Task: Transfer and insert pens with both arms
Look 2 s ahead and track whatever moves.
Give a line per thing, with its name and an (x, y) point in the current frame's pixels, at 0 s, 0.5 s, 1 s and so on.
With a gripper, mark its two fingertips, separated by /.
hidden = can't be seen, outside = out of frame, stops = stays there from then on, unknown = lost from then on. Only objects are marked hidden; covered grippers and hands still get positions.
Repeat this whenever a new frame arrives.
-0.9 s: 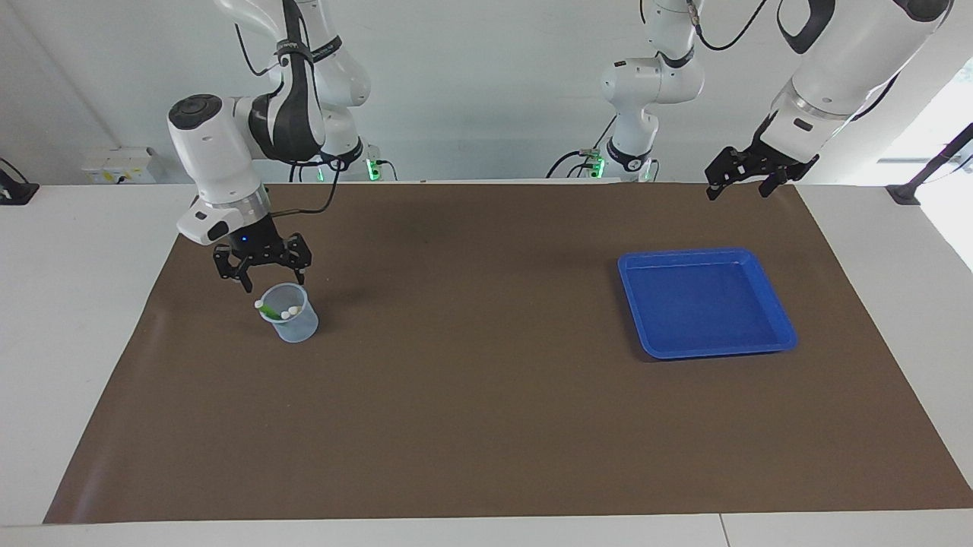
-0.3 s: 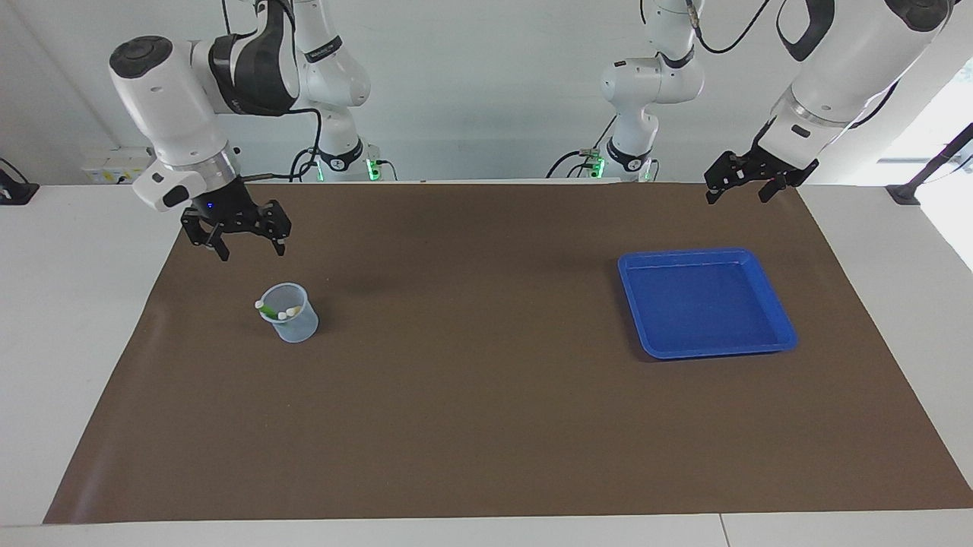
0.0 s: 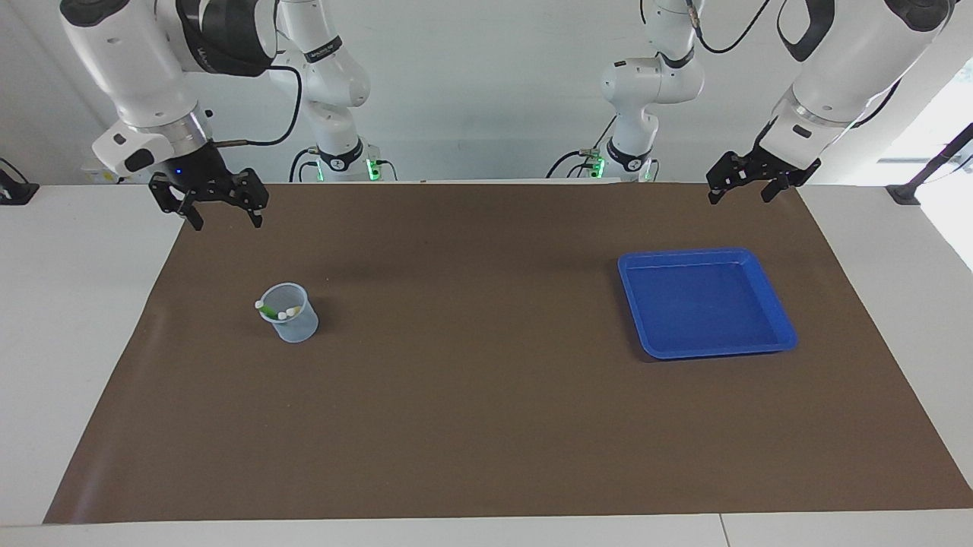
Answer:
robot's right gripper: (203, 228)/(258, 225) (201, 210)/(257, 207) (190, 207)/(247, 205) (187, 200)/(244, 202) (202, 198)/(258, 202)

